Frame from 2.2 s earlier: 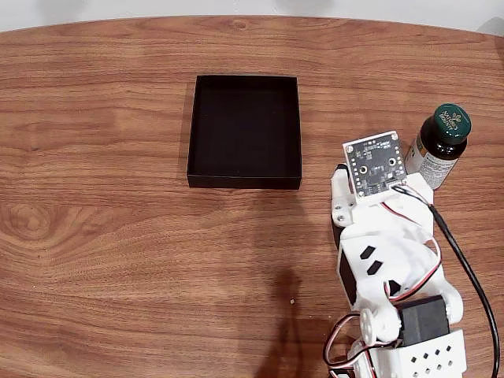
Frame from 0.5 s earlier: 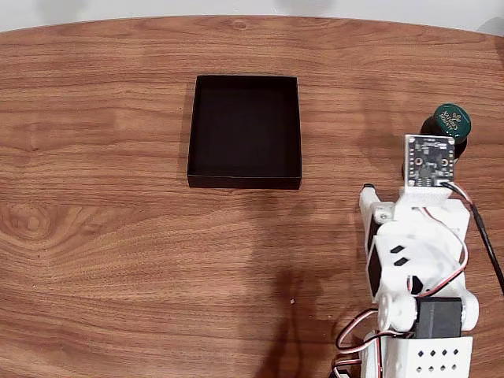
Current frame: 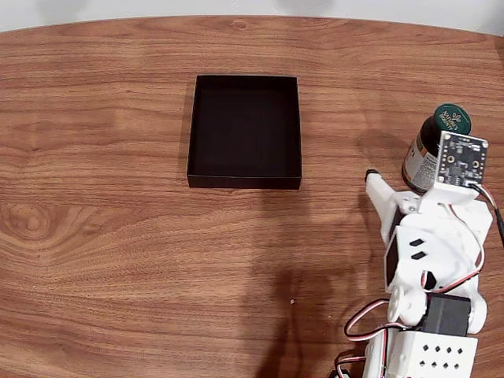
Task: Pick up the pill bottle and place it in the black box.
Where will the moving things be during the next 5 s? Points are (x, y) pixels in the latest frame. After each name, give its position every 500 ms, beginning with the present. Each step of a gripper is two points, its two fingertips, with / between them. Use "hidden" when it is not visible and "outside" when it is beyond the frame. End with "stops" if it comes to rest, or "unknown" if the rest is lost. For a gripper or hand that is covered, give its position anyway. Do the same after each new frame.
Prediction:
pill bottle with green cap: (436, 148) (436, 148) (436, 148) (436, 148) (436, 148) (436, 148) (436, 148) (432, 145) (423, 138) (405, 129) (359, 116)
gripper: outside/(484, 35) outside outside outside/(502, 42) outside/(487, 43) outside/(494, 27) outside/(493, 18) outside/(482, 16) outside/(479, 19) outside/(466, 17) (489, 39)/(425, 22)

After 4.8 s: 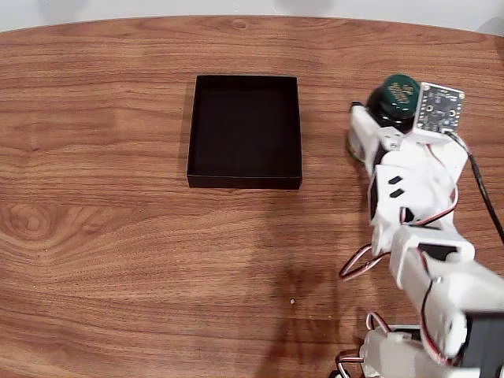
pill bottle with green cap: (383, 120) (323, 110) (264, 134) (243, 120) (234, 116) (232, 117) (233, 115) stops
gripper: (498, 35)/(442, 16) (476, 56)/(401, 45) (409, 50)/(334, 63) (350, 23)/(282, 38) (324, 2)/(262, 14) (309, 13)/(253, 26) (315, 13)/(251, 26) (332, 11)/(240, 26) (362, 3)/(261, 14) (411, 19)/(299, 30) (472, 62)/(357, 75)

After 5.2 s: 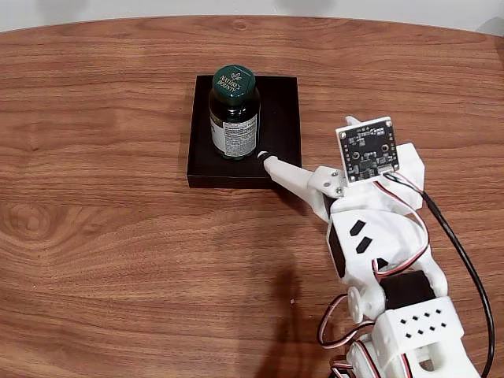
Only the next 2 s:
gripper: (485, 69)/(371, 81) outside/(406, 63) outside/(454, 57) outside outside

